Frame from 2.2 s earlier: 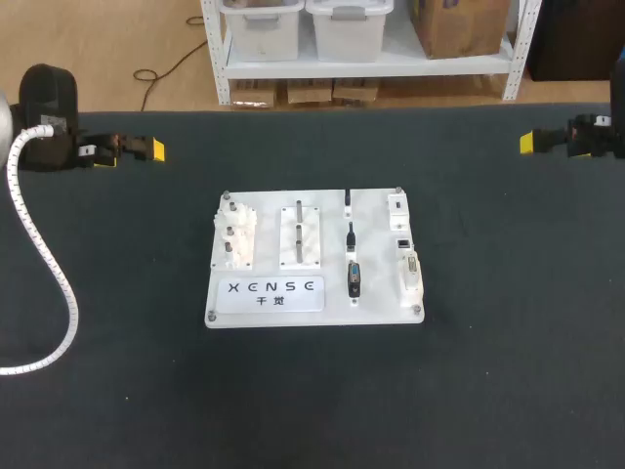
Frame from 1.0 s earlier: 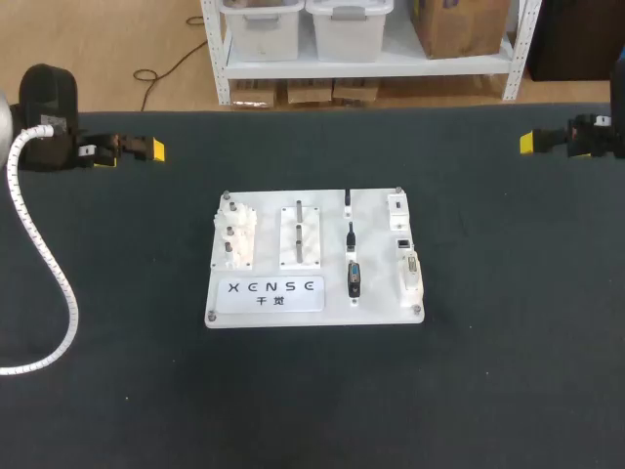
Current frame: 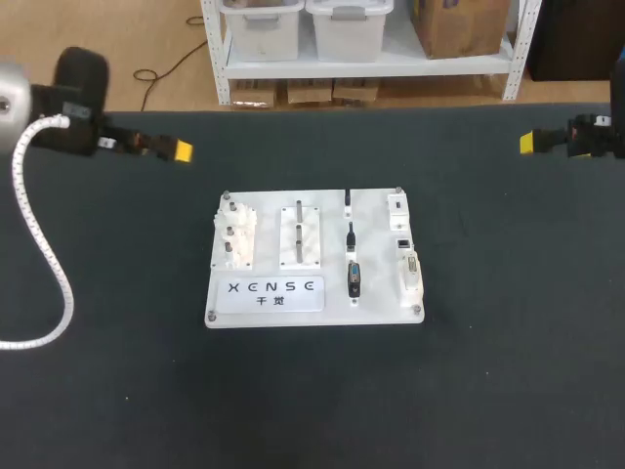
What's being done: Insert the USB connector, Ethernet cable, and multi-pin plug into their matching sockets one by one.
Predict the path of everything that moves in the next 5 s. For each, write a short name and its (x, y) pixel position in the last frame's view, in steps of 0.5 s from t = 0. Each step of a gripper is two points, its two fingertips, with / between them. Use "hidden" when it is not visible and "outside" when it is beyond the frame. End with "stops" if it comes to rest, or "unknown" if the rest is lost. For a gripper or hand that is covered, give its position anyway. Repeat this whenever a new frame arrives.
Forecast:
robot's left gripper: (145, 146)/(185, 155) (211, 173)/(231, 202) (228, 185)/(223, 229) (222, 178)/(221, 216) stops
robot's right gripper: (524, 147)/(569, 150) (524, 147)/(569, 150) (524, 147)/(569, 150) (524, 147)/(569, 150) (524, 147)/(569, 150) (524, 147)/(569, 150) (441, 138)/(489, 134) (359, 156)/(414, 151) (337, 166)/(391, 162) stops

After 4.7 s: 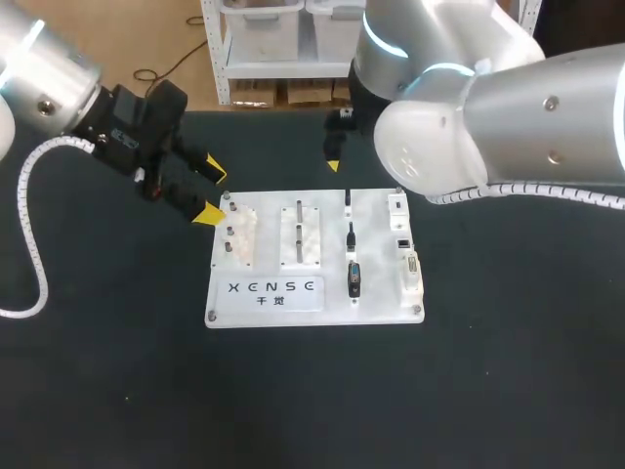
small black USB connector: (348, 197) (348, 197) (348, 197) (348, 197) (348, 197) (350, 193) (374, 183) (389, 189) (399, 195) stops
robot's right gripper: (338, 167)/(393, 163) (337, 172)/(392, 171) (322, 188)/(376, 185) (321, 196)/(374, 193) (339, 199)/(356, 198) (346, 193)/(351, 193) (371, 182)/(377, 182) (392, 189)/(397, 189) (399, 194)/(404, 194) stops

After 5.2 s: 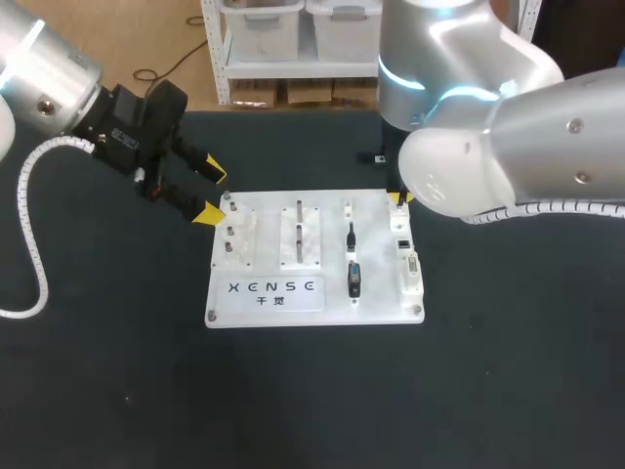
black Ethernet plug: (351, 236) (351, 236) (351, 236) (351, 236) (351, 236) (355, 232) (376, 218) (407, 225) stops
robot's right gripper: (401, 200)/(406, 200) (398, 199)/(403, 199) (352, 189)/(393, 187) (330, 232)/(386, 228) (345, 240)/(369, 239) (349, 239)/(357, 239) (371, 219)/(379, 219) (406, 229)/(414, 229) stops

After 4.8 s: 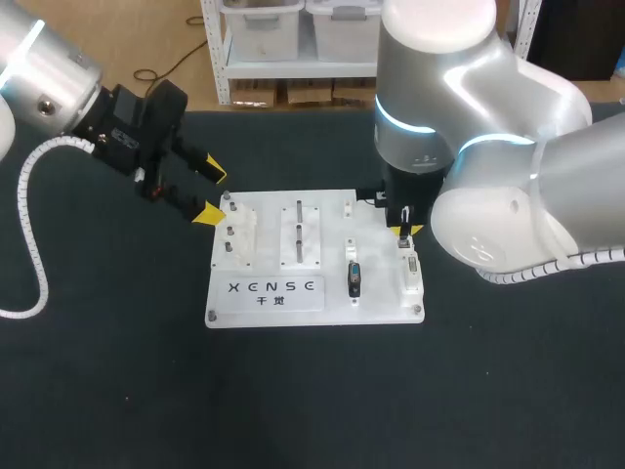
robot's right gripper: (402, 232)/(410, 231) (404, 232)/(412, 232) (407, 241)/(415, 240) (396, 231)/(408, 230) (350, 219)/(405, 214) (333, 259)/(394, 253) (323, 272)/(385, 269) (324, 271)/(385, 268) (332, 278)/(391, 275) (346, 282)/(372, 281) (347, 272)/(358, 271)

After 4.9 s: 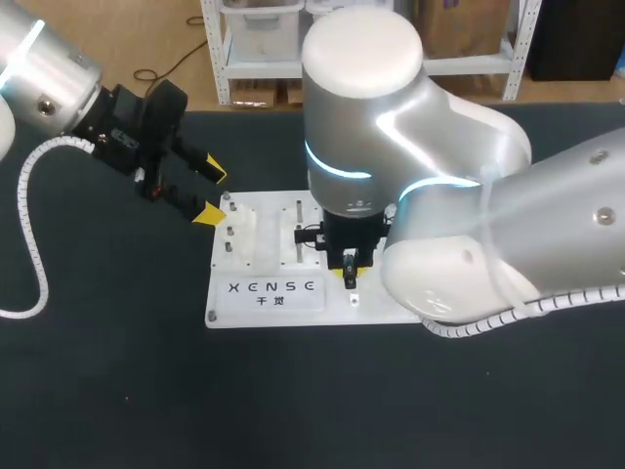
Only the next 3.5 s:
black multi-pin plug: (350, 272) (391, 254) (422, 256) (418, 255) (414, 255) stops
robot's right gripper: (346, 275)/(357, 275) (380, 256)/(392, 256) (418, 255)/(430, 255) (414, 255)/(426, 255) (410, 254)/(421, 254) stops

